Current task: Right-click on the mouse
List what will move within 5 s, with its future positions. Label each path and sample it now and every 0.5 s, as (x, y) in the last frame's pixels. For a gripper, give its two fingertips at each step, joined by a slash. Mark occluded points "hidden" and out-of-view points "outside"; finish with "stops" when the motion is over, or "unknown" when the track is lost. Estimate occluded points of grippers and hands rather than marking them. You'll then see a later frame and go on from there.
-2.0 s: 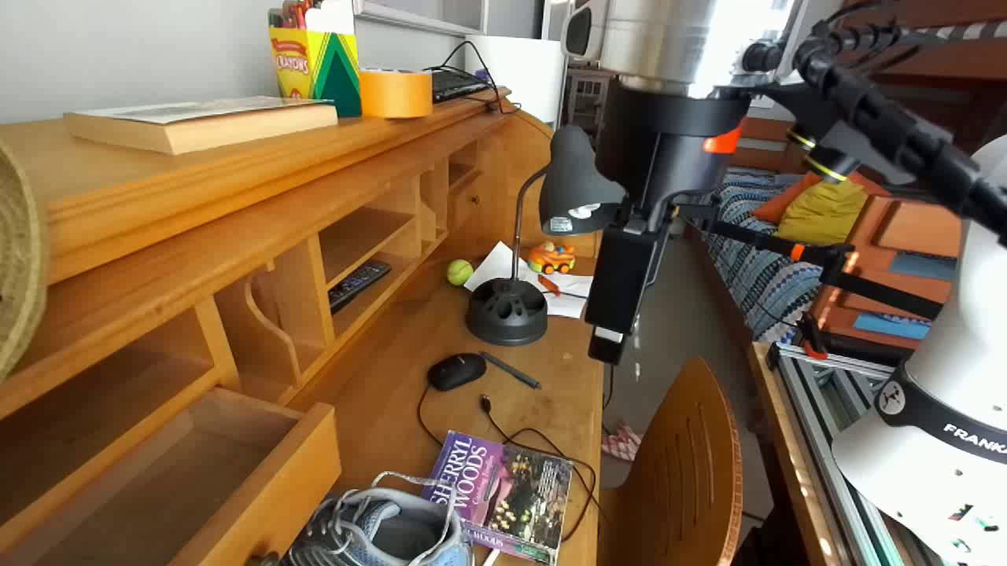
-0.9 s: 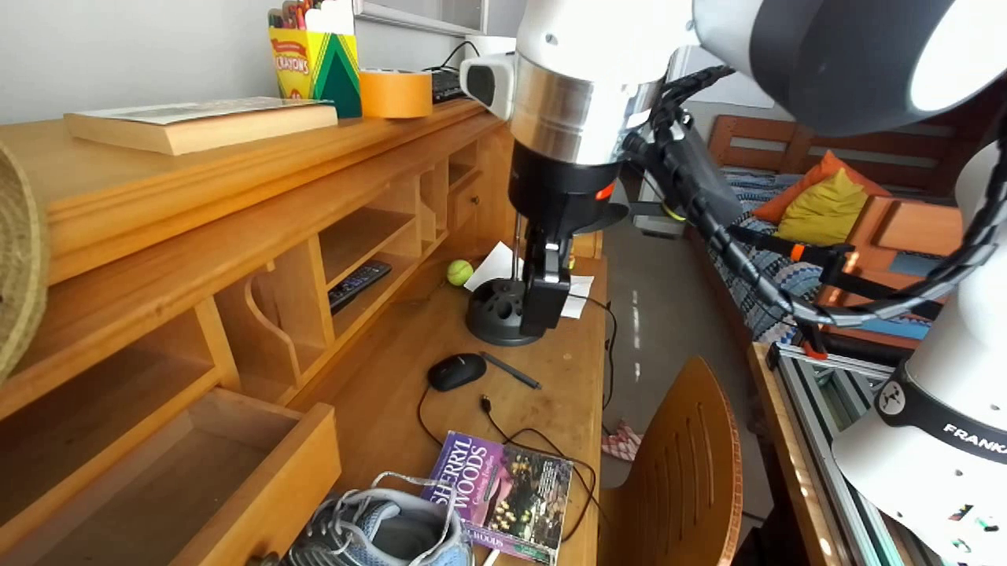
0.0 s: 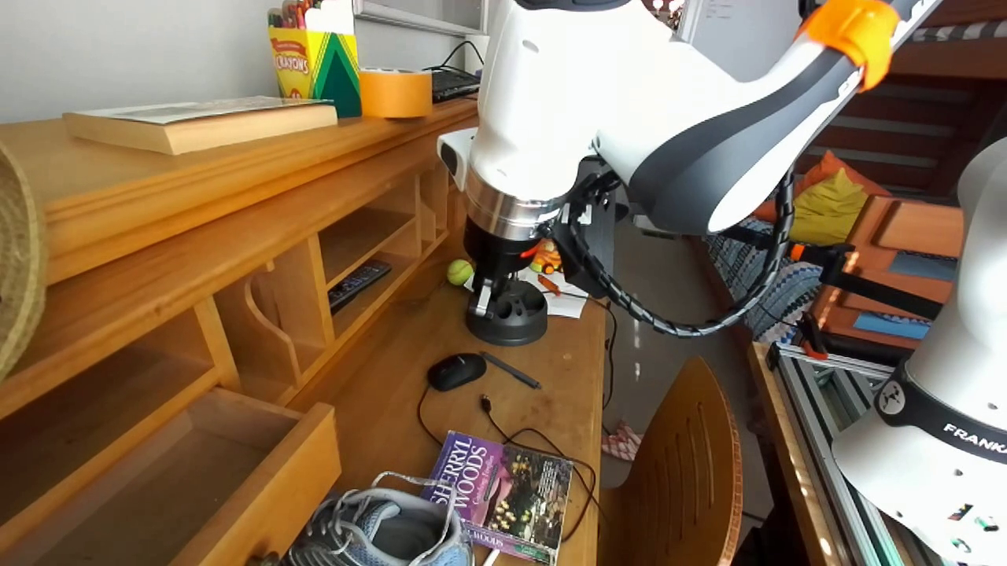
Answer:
gripper: (480, 313)/(479, 313) (476, 312)/(476, 312) (464, 322)/(464, 322) (453, 340)/(452, 340) (426, 344)/(426, 345) (425, 352)/(425, 353) (422, 344)/(422, 344) (427, 353)/(427, 354) (428, 353)/(428, 354) (433, 358)/(433, 359) (432, 363)/(432, 363)

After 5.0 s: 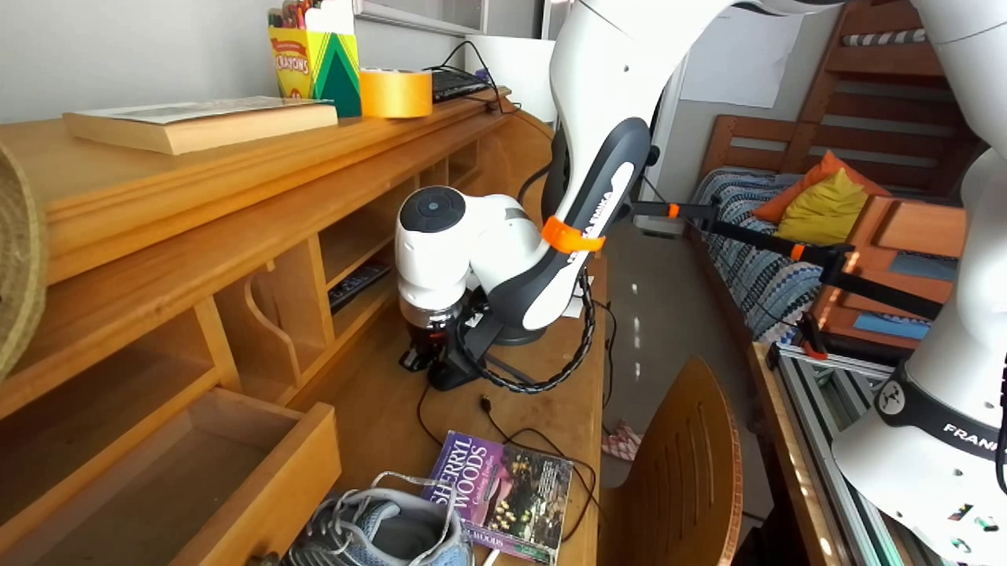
gripper: (432, 363)/(432, 363) (431, 362)/(431, 362) (417, 360)/(417, 360) (431, 359)/(430, 359) (443, 379)/(443, 379) (459, 429)/(458, 429) (495, 387)/(495, 388) (532, 348)/(531, 348) (565, 303)/(565, 304) (584, 261)/(586, 270) (592, 237)/(597, 260)

